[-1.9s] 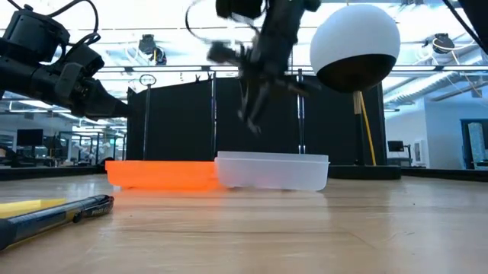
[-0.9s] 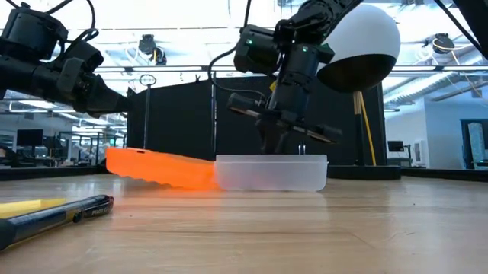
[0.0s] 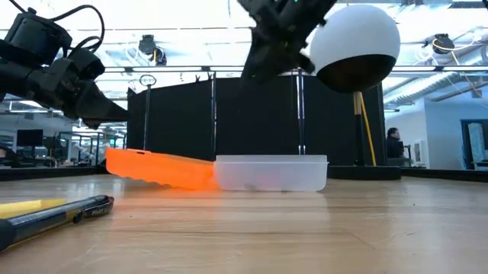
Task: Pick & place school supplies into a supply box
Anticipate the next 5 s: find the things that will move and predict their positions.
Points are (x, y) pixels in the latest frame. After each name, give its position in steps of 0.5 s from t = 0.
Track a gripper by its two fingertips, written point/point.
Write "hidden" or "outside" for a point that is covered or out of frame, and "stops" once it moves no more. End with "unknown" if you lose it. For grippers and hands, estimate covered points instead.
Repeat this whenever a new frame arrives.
yellow highlighter: (18, 209) (18, 209) (18, 209) (18, 209) (18, 209) (18, 209) (18, 209) (18, 209) (18, 209) (34, 164) (53, 108)
robot's left gripper: (134, 118)/(133, 117) (131, 101)/(128, 99) (131, 96)/(129, 95) (137, 98)/(136, 96) (133, 34)/(133, 33) outside outside outside outside outside outside
robot's right gripper: (241, 88)/(249, 94) (262, 78)/(262, 78) (344, 42)/(344, 42) (381, 50)/(381, 50) (382, 58)/(382, 58) (382, 63)/(382, 63) (382, 57)/(382, 57) (381, 52)/(381, 52) (381, 50)/(381, 50) (381, 55)/(381, 55) (381, 56)/(381, 56)

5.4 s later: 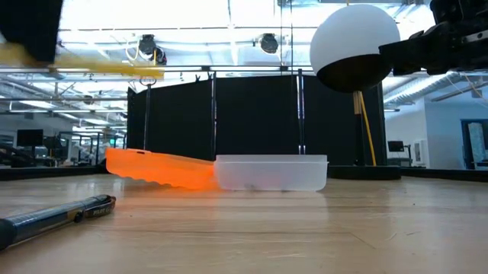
yellow highlighter: (69, 62) (212, 87) (248, 134) hidden hidden hidden hidden hidden hidden hidden hidden
robot's left gripper: (24, 94)/(27, 93) (246, 79)/(250, 77) (245, 146)/(248, 144) (251, 166)/(254, 165) (256, 164)/(267, 160) (253, 68)/(257, 65) outside (145, 35)/(145, 35) (118, 49)/(117, 49) (121, 70)/(121, 70) (125, 97)/(125, 97)
robot's right gripper: (381, 54)/(381, 54) (381, 50)/(381, 50) (381, 54)/(381, 54) (381, 53)/(381, 53) (381, 55)/(381, 55) (382, 57)/(382, 57) (382, 57)/(382, 57) (381, 51)/(381, 51) (381, 53)/(381, 53) (371, 43)/(371, 43) outside

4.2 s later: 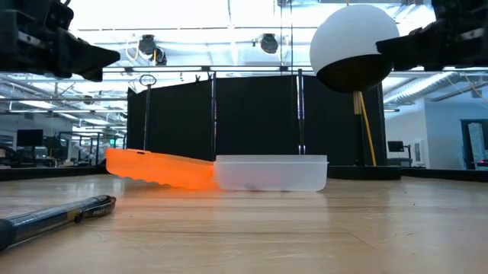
robot's left gripper: (119, 56)/(118, 56) (124, 82)/(123, 82) (124, 104)/(124, 104) (123, 107)/(123, 107) (128, 93)/(128, 93) (128, 95)/(127, 95) (124, 103)/(124, 102) (113, 84)/(112, 83) (116, 66)/(115, 65) (121, 71)/(121, 70) (123, 61)/(123, 60)
robot's right gripper: (379, 50)/(379, 50) (345, 32)/(345, 32) outside outside (57, 115)/(70, 124) (80, 174)/(140, 207) (102, 150)/(155, 182) (199, 2)/(206, 12) outside (373, 24)/(373, 24) (392, 51)/(392, 51)

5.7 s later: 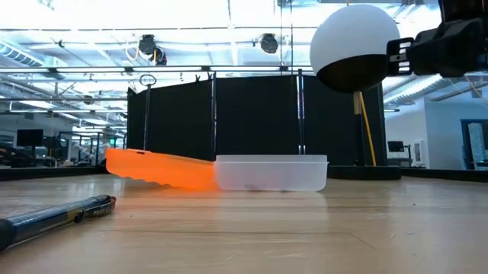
black Pilot pen: (44, 221) (44, 221) (44, 221) (44, 221) (44, 221) (95, 225) (212, 56) (234, 103) (256, 150) (266, 177) (267, 183)
robot's left gripper: outside outside (7, 120)/(64, 113) outside/(32, 214) outside/(54, 235) outside (220, 81)/(227, 79) (258, 105)/(262, 104) (265, 150)/(268, 150) (252, 158)/(272, 156) (275, 14)/(279, 10)
robot's right gripper: (407, 56)/(407, 56) (410, 47)/(410, 47) (410, 45)/(410, 45) (410, 44)/(410, 44) (410, 48)/(410, 48) (410, 46)/(410, 46) (410, 45)/(410, 45) (410, 47)/(410, 47) (411, 54)/(411, 54) (411, 54)/(411, 54) (435, 37)/(435, 37)

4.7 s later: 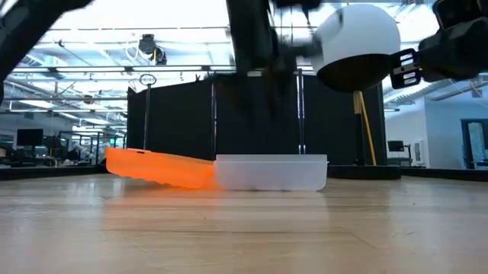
robot's left gripper: (253, 133)/(275, 130) outside outside (159, 32)/(159, 32) (136, 48)/(136, 48) (136, 53)/(136, 53) (113, 25)/(113, 25) (114, 70)/(114, 70) (111, 79)/(111, 79) (107, 71)/(106, 71) (109, 72)/(108, 72)
robot's right gripper: (416, 58)/(416, 58) (436, 25)/(436, 25) (410, 24)/(410, 24) (399, 26)/(399, 26) (396, 44)/(396, 44) (395, 42)/(395, 42) (397, 33)/(397, 33) (389, 68)/(389, 68) (393, 67)/(393, 67) stops

